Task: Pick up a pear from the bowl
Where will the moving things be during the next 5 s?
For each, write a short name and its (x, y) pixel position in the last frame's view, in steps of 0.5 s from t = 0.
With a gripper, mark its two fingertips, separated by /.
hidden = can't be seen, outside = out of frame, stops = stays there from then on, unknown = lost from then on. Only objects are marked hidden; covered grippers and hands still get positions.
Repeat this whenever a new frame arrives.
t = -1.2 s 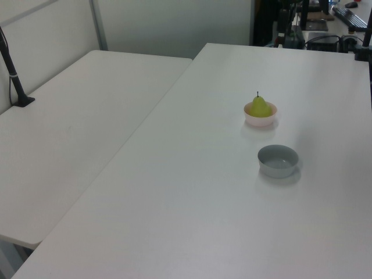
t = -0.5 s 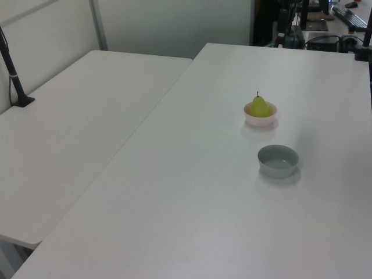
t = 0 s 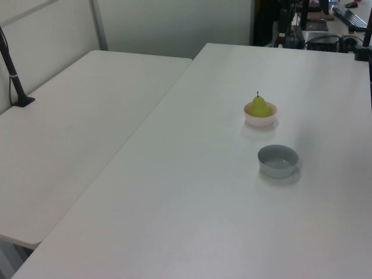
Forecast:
green pear: (260, 109) (260, 109) (260, 109) (260, 109) (260, 109) (260, 110) (260, 106) (261, 90) (271, 59) (282, 55) (277, 71)
gripper: (286, 34)/(281, 44) (283, 39)/(285, 50) (270, 63)/(272, 75) (264, 83)/(264, 95) (260, 98)/(259, 111) (259, 105)/(258, 114) (259, 105)/(258, 114) (261, 85)/(259, 93) (270, 52)/(268, 59) (286, 47)/(287, 54) (277, 67)/(277, 74)

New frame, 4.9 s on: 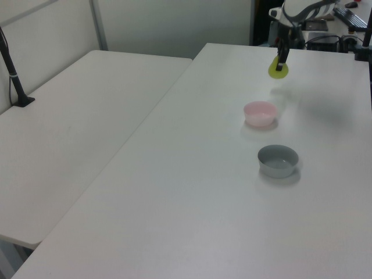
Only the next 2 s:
green pear: (278, 68) (275, 78) (273, 81) stops
gripper: (278, 64)/(279, 71) (276, 75)/(275, 81) (275, 74)/(273, 82) (280, 55)/(279, 64) (297, 28)/(292, 35)

